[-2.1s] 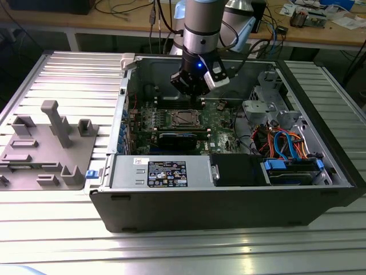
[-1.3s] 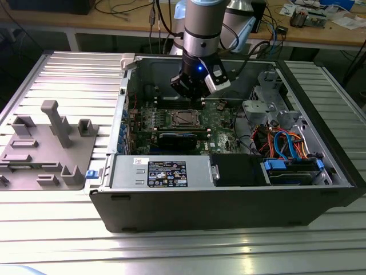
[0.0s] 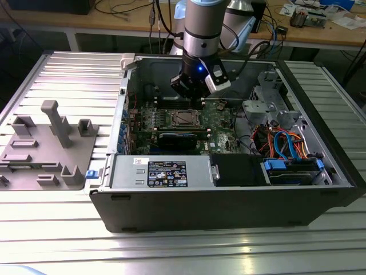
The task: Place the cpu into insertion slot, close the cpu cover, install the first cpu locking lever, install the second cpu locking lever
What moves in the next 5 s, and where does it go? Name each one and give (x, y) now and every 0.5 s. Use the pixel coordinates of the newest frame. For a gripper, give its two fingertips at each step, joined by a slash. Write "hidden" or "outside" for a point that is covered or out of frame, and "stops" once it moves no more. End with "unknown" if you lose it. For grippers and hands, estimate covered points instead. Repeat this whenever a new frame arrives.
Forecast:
gripper: (193, 107)/(192, 107) (193, 108)/(193, 108) (193, 109)/(193, 109) (193, 107)/(193, 107) (193, 108)/(193, 108) (194, 110)/(194, 110) (194, 111)/(194, 111) (194, 111)/(194, 111) (193, 111)/(193, 111) (193, 113)/(193, 113) (190, 120)/(189, 120)

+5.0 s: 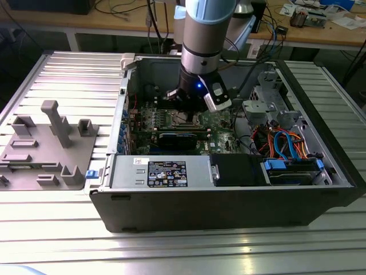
metal cpu locking lever: (192, 120) (191, 120) (190, 121) (189, 121) (188, 122) (187, 122) stops
gripper: (190, 120)/(189, 120) (188, 120)/(188, 120) (185, 121)/(185, 121) (183, 122)/(183, 122) (181, 123)/(181, 123) (180, 123)/(180, 123) (179, 125)/(179, 125) (179, 125)/(179, 125) (179, 125)/(178, 125) (175, 125)/(175, 125) (175, 125)/(175, 125)

